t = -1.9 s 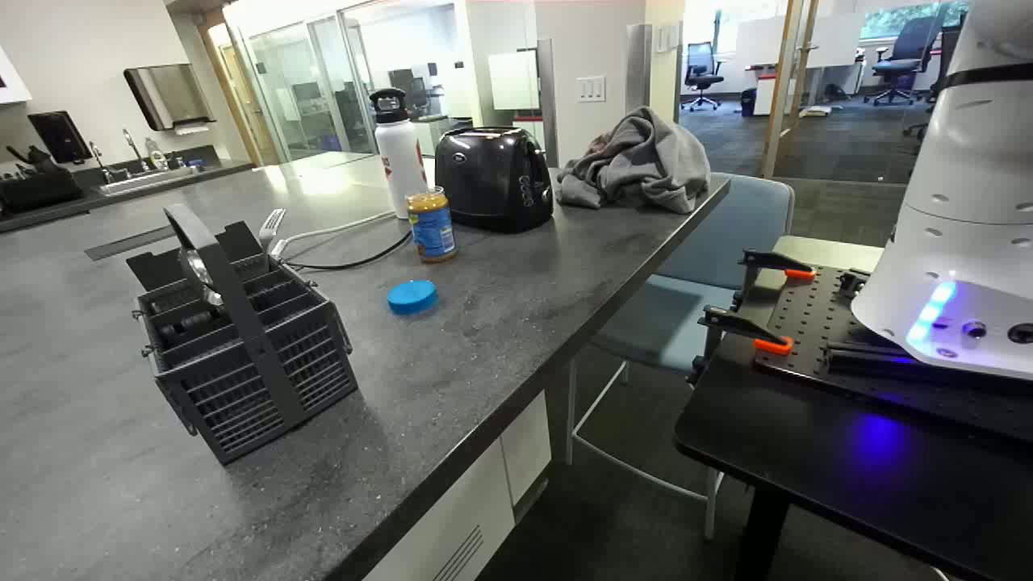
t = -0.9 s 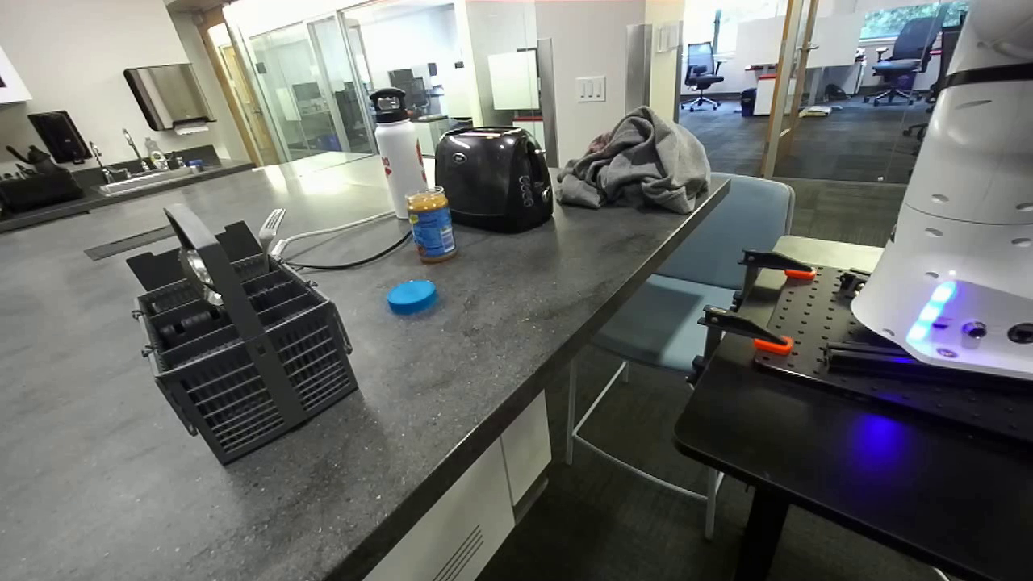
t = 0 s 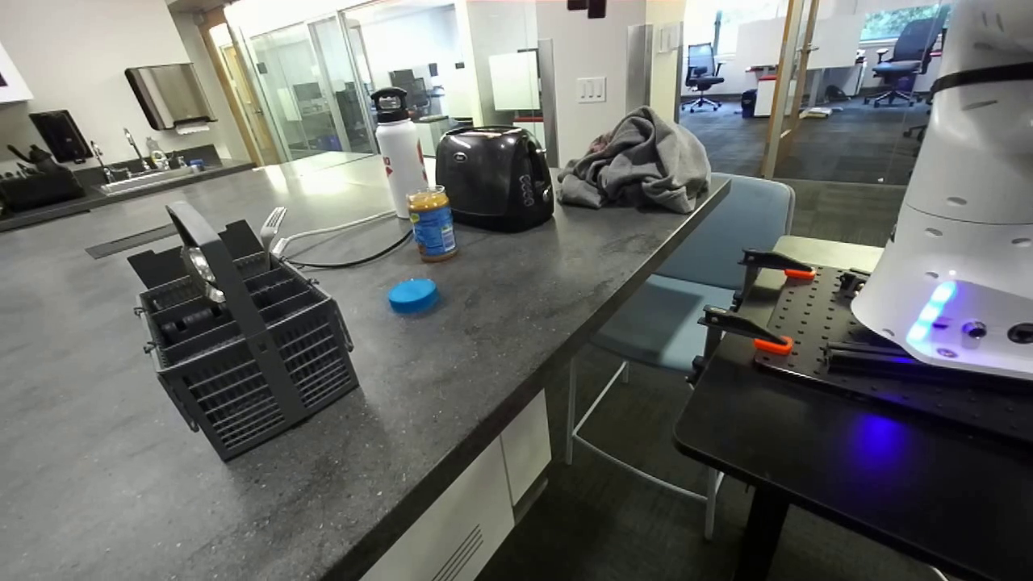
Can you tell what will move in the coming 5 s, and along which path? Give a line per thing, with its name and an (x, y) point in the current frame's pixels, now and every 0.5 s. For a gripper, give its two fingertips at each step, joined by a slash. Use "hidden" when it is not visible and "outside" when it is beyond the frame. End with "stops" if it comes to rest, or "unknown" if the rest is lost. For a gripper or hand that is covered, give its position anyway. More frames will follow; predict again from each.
silver fork: (273, 268) (273, 268) (273, 268) (273, 268) (273, 268) (273, 268) (273, 268) (273, 268) (273, 268) (272, 265) (259, 228)
gripper: (591, 21)/(575, 13) (497, 100)/(483, 92) (480, 103)/(462, 93) (389, 150)/(342, 135) (334, 200)/(286, 197) (305, 205)/(253, 201) (323, 197)/(272, 194) (327, 209)/(277, 204) (311, 221)/(263, 215) (287, 225)/(268, 222) (252, 213)/(247, 212)

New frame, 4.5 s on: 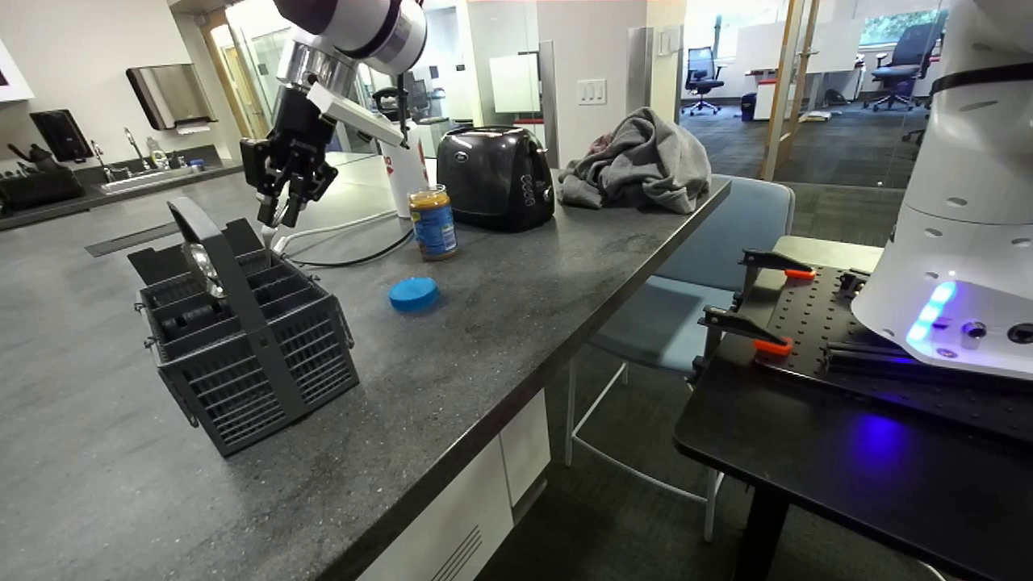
silver fork: (273, 268) (260, 230) (246, 193) (242, 150) (284, 109) (359, 132) (418, 162) (455, 187) (475, 207) (496, 228) (509, 237)
gripper: (289, 225)/(268, 222) (253, 214)/(248, 213) (233, 174)/(228, 172) (224, 96)/(218, 94) (263, 46)/(258, 43) (338, 88)/(334, 87) (393, 128)/(388, 128) (451, 161)/(447, 162) (477, 199)/(474, 201) (481, 214)/(479, 217) (484, 216)/(482, 219)

